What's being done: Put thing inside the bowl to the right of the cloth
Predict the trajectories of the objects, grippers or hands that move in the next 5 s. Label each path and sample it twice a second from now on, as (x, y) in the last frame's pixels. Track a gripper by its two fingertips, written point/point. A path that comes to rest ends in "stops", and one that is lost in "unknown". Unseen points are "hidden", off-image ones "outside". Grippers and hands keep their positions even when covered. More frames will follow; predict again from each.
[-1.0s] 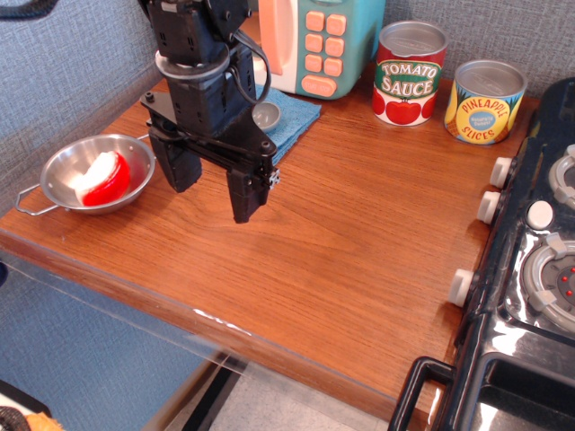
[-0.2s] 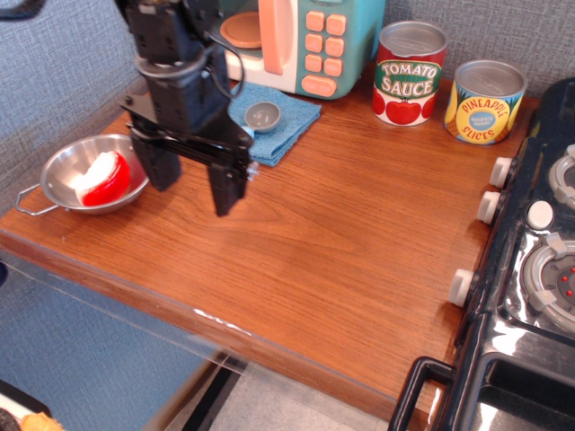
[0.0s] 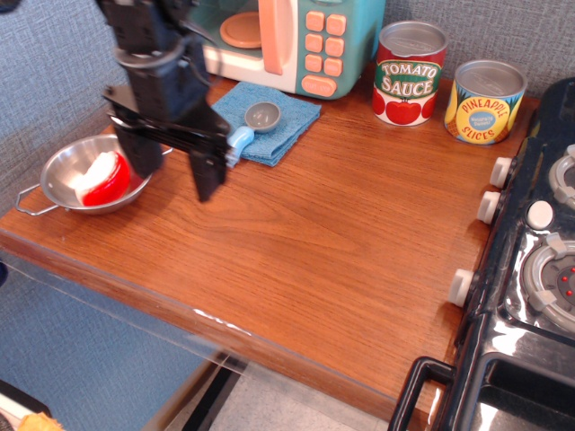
red and white toy sushi: (103, 179) (103, 179) (103, 179) (103, 179) (101, 179) (90, 175) (92, 120) (265, 126) (379, 154) (379, 164) (375, 166)
black robot gripper: (146, 174)/(205, 199) (105, 159)/(162, 181) (60, 149)/(118, 167) (62, 171)/(119, 189) (67, 181)/(122, 197) (66, 175)/(111, 190) (72, 121)/(118, 134) (242, 127)/(290, 141) (355, 158)/(400, 171) (353, 168)/(402, 183) (346, 171)/(402, 187)

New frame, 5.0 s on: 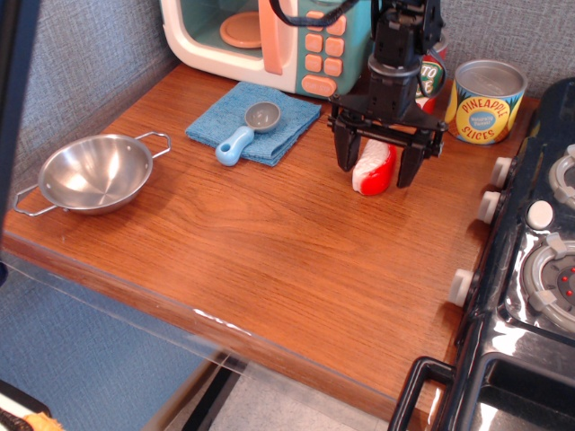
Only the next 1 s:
black robot gripper: (346, 171)/(402, 187) (296, 128)/(361, 146) (216, 125)/(282, 146)

